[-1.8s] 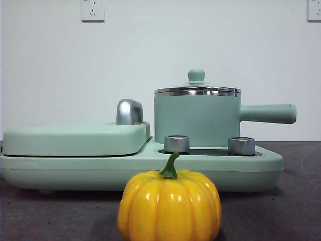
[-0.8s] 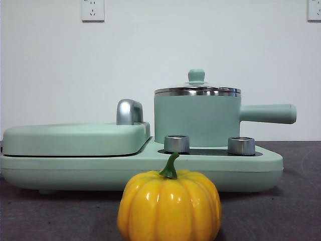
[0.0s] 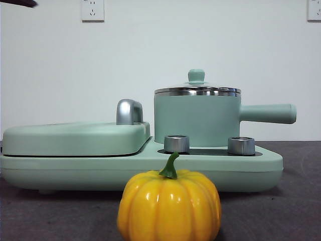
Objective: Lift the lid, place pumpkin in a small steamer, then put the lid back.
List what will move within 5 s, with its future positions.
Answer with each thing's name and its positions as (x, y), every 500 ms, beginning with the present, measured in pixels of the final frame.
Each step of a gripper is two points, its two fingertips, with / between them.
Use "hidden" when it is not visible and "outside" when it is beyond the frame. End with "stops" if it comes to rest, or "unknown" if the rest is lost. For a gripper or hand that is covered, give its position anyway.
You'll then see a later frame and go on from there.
glass lid with green knob: (197, 85) (197, 85) (197, 85) (197, 85) (197, 85) (197, 85) (197, 85) (182, 61) (145, 45) (103, 47) (80, 51)
left gripper: (37, 6)/(65, 0) (88, 34)/(121, 0) (136, 49)/(172, 13) (169, 61)/(208, 42) (180, 77)/(218, 69) (186, 81)/(209, 79) (190, 82)/(207, 80) (175, 54)/(191, 52) (138, 36)/(155, 34) (97, 38)/(114, 38) (74, 43)/(91, 43)
right gripper: outside outside outside outside outside outside outside outside outside (215, 28)/(269, 81) (173, 76)/(240, 120)

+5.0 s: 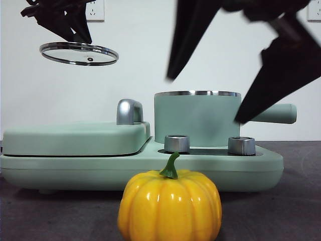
yellow toy pumpkin: (170, 206) (170, 206) (168, 207) (166, 207) (161, 209) (168, 198) (158, 73) (187, 54) (191, 92) (195, 115) (193, 118)
right gripper: (170, 79)/(238, 123) (132, 142)/(209, 156) (117, 203)/(204, 192) (116, 221)/(203, 203) (112, 225)/(197, 205) (120, 210)/(202, 191) (125, 71)/(188, 73) (165, 52)/(208, 56) (171, 89)/(211, 91) (175, 111)/(214, 112) (173, 114)/(212, 115)

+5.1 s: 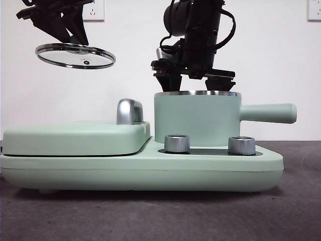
glass lid with green knob: (75, 53) (75, 53) (75, 53) (75, 53) (82, 53) (99, 52) (140, 43) (181, 40) (196, 57) (197, 75) (197, 84)
yellow toy pumpkin: (192, 118) (192, 125) hidden hidden hidden hidden hidden hidden hidden hidden hidden
left gripper: (69, 44)/(87, 45) (69, 44)/(87, 45) (69, 44)/(87, 45) (69, 44)/(87, 45) (76, 43)/(94, 44) (92, 41)/(110, 42) (132, 30)/(151, 30) (173, 29)/(191, 27) (189, 48)/(206, 46) (190, 69)/(207, 67) (191, 80)/(207, 78)
right gripper: (172, 114)/(212, 115) (172, 121)/(211, 122) (170, 123)/(213, 124) (169, 109)/(213, 111) (182, 73)/(225, 77) (210, 30)/(256, 39) outside outside outside outside outside

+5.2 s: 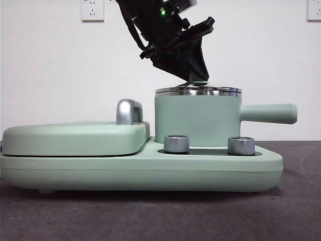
left gripper: (192, 82)/(208, 80) (186, 82)/(214, 77) (147, 32)/(184, 28) outside outside outside outside outside outside outside outside

